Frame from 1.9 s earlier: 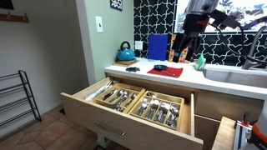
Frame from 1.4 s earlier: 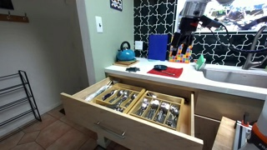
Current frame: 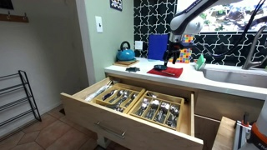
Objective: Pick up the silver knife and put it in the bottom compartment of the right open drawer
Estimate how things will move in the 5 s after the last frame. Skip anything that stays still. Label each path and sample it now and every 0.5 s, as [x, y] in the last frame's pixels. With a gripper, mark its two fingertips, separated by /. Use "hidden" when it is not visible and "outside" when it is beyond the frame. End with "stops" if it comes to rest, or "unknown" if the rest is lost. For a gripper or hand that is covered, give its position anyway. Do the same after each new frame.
silver knife: [164, 72] [164, 72] [164, 72] [164, 72] [164, 72] [164, 72] [164, 72] [163, 72] [162, 73] [160, 74] [158, 80]
gripper: [173, 64]/[166, 66] [173, 64]/[165, 66] [173, 65]/[166, 67] [170, 67]/[164, 69] [168, 71]/[164, 73] [168, 72]/[163, 73] [167, 72]/[164, 73] [165, 72]/[164, 73] [162, 72]/[161, 72] [162, 74]/[161, 74] [160, 81]/[159, 81]

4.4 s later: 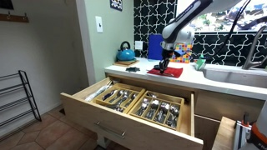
silver knife: [161, 73] [158, 79] [158, 83] [157, 89] [156, 105] [155, 116] [153, 121] [152, 124] hidden hidden hidden
gripper: [162, 73]/[161, 74] [160, 79]/[159, 80] [159, 84]/[158, 84] [159, 86]/[158, 87] [158, 105]/[158, 106] [159, 117]/[159, 118] [155, 120]/[154, 121] [153, 123]/[152, 124] [153, 125]/[152, 126] [152, 123]/[150, 127] [151, 113]/[146, 120]

